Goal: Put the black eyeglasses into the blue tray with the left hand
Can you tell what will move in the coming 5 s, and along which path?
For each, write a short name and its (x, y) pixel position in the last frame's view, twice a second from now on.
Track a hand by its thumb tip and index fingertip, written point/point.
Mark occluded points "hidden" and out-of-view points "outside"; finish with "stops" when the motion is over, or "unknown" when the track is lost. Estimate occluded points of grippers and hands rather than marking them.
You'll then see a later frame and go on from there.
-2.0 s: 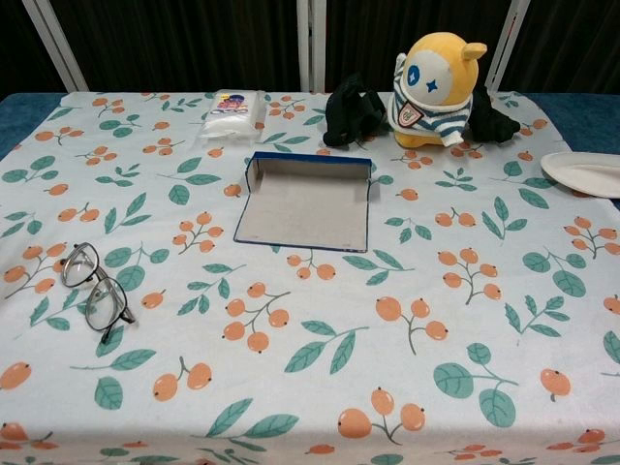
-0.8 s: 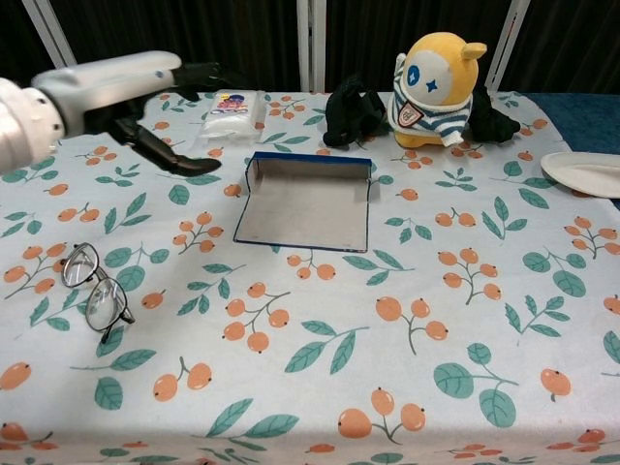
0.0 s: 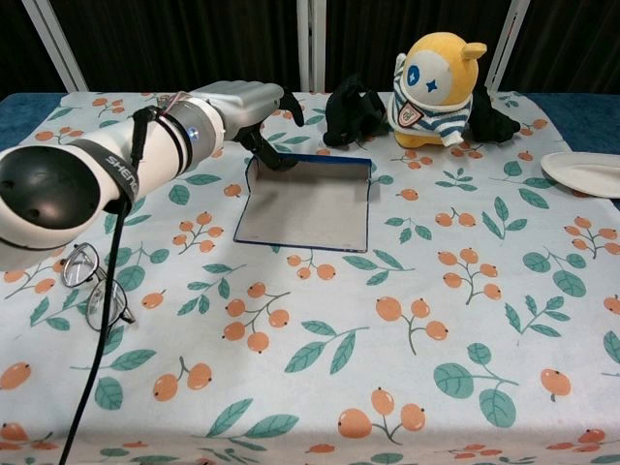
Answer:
blue glasses case tray: (305, 200) (305, 200) (254, 201) (218, 197) (191, 189) stops
left robot hand: (296, 162)/(301, 124) (263, 174)/(267, 155) (220, 160)/(222, 150) (188, 156)/(191, 146) (158, 154)/(190, 98) (157, 185)/(194, 104) (103, 189)/(177, 104) (16, 297)/(117, 227) (70, 303)/(132, 257) (78, 291)/(104, 274) (82, 287)/(96, 276)

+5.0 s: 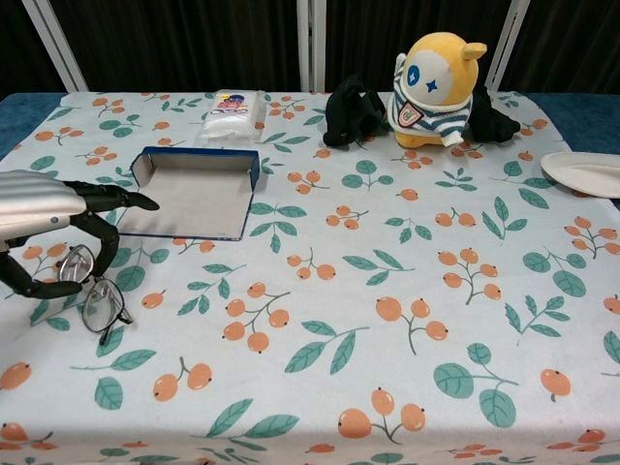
black eyeglasses: (94, 290) (91, 291) (99, 280) (126, 242) (177, 199) (180, 178) (181, 176) (184, 178) (184, 178) (186, 175) (188, 169)
left robot hand: (81, 287)/(96, 276) (87, 286)/(92, 278) (94, 274)/(95, 267) (120, 238)/(120, 233) (172, 195)/(172, 190) (178, 174)/(177, 168) (175, 171)/(181, 158) (176, 172)/(200, 111) (184, 199)/(219, 117) (196, 193)/(226, 118) (198, 187)/(225, 104)

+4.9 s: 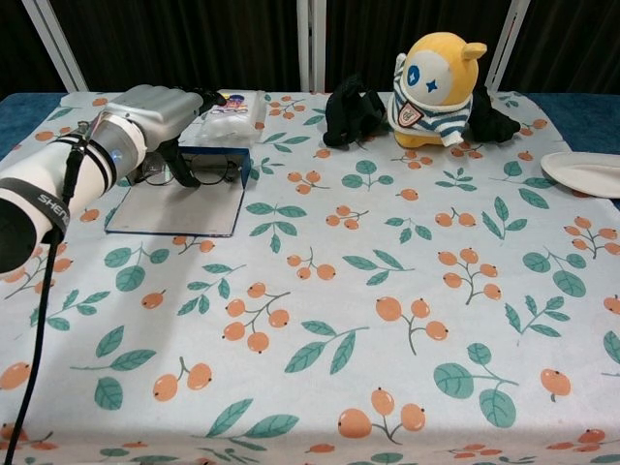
blue glasses case tray: (180, 189) (180, 189) (180, 189) (180, 189) (180, 188) (179, 184) (182, 174) (178, 182) (127, 208) (103, 226) (125, 229)
black eyeglasses: (188, 170) (188, 169) (188, 169) (188, 169) (188, 168) (187, 165) (188, 162) (183, 175) (137, 209) (114, 234) (130, 237)
left robot hand: (200, 184)/(225, 103) (176, 215)/(217, 126) (130, 260)/(181, 180) (145, 250)/(187, 173) (146, 239)/(187, 172) (150, 230)/(177, 188) (151, 202)/(165, 189) (150, 190)/(156, 183) (93, 197)/(99, 190) (72, 203)/(78, 197) (104, 201)/(110, 198)

